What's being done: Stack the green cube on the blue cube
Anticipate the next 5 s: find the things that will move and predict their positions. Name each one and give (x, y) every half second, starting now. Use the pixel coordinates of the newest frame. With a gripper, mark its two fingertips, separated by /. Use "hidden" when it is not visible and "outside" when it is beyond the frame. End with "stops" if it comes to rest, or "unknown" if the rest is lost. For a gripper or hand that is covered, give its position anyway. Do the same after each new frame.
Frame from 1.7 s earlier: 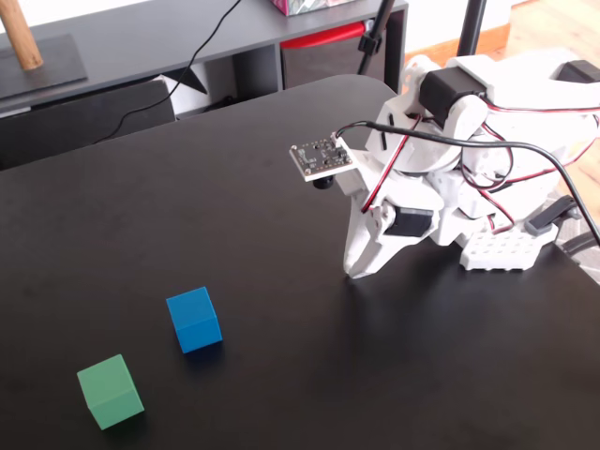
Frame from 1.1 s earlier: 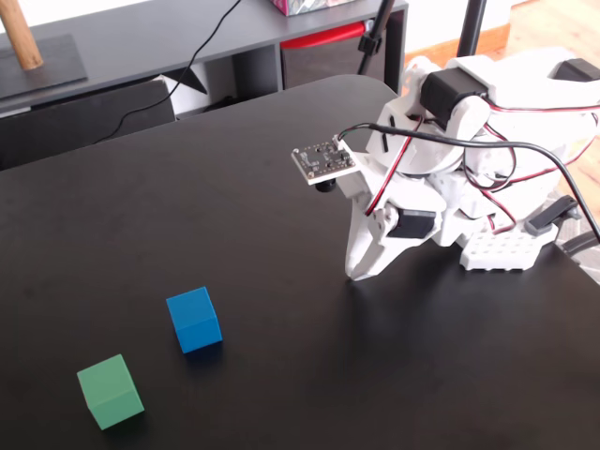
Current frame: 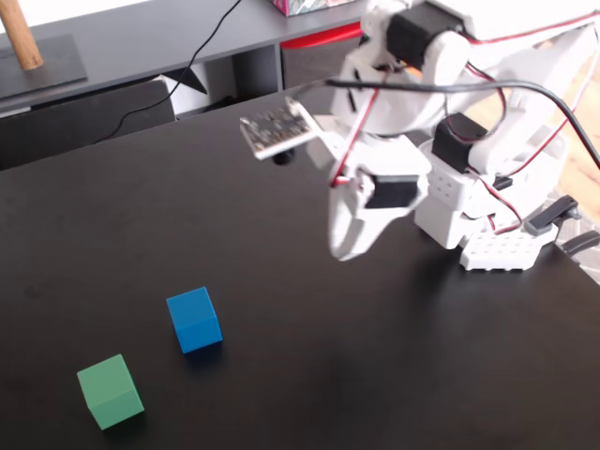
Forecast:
green cube: (111, 392) (111, 392) (111, 392) (111, 392) (111, 392) (110, 391) (109, 390) (108, 389) (112, 377) (128, 355) (154, 298)
gripper: (332, 256)/(332, 256) (242, 296)/(242, 296) (140, 345)/(140, 345) (104, 356)/(105, 370) (84, 330)/(84, 422) (107, 350)/(106, 444) (114, 373)/outside (113, 386)/(115, 423) (126, 396)/(127, 421) (137, 357)/(139, 381) (146, 258)/(149, 279)

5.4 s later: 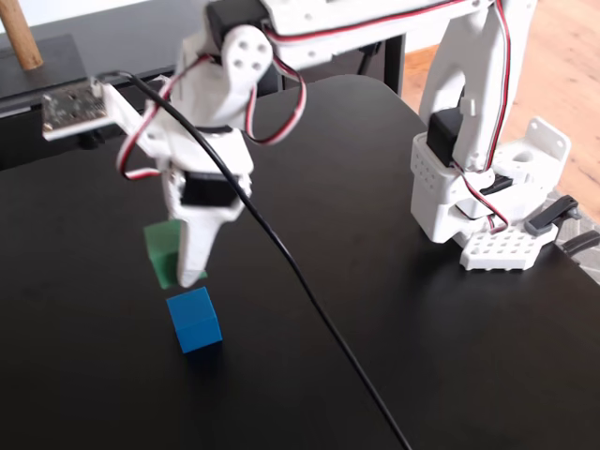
green cube: (174, 252) (187, 279) (180, 278) (183, 286) (189, 291) (186, 291) (183, 290) (180, 288) (174, 278) (178, 286) (180, 290)
gripper: (177, 259)/(179, 278) (190, 286)/(192, 306) (181, 287)/(184, 307) (183, 291)/(186, 311) (187, 296)/(190, 316) (179, 297)/(186, 343) (180, 295)/(186, 340) (182, 275)/(183, 296) (178, 264)/(179, 285) (181, 277)/(184, 297) (185, 283)/(189, 304)

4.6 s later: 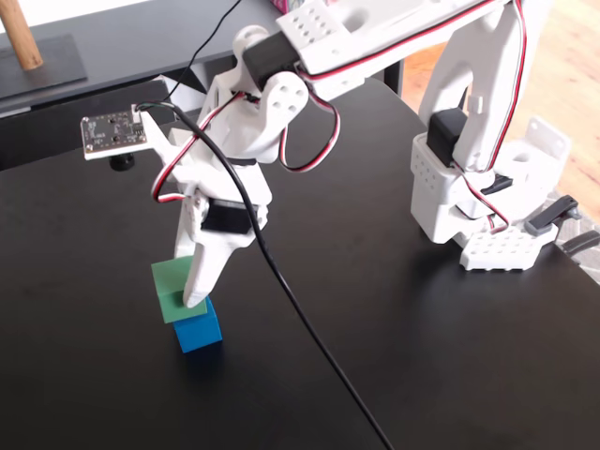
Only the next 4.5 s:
gripper: (181, 279)/(183, 299) (185, 284)/(189, 305) (178, 282)/(188, 332) (182, 275)/(188, 326) (175, 219)/(179, 268) (256, 179)/(256, 180) (310, 211)/(310, 211) (314, 258)/(314, 258) (328, 285)/(328, 285) (358, 278)/(358, 278)

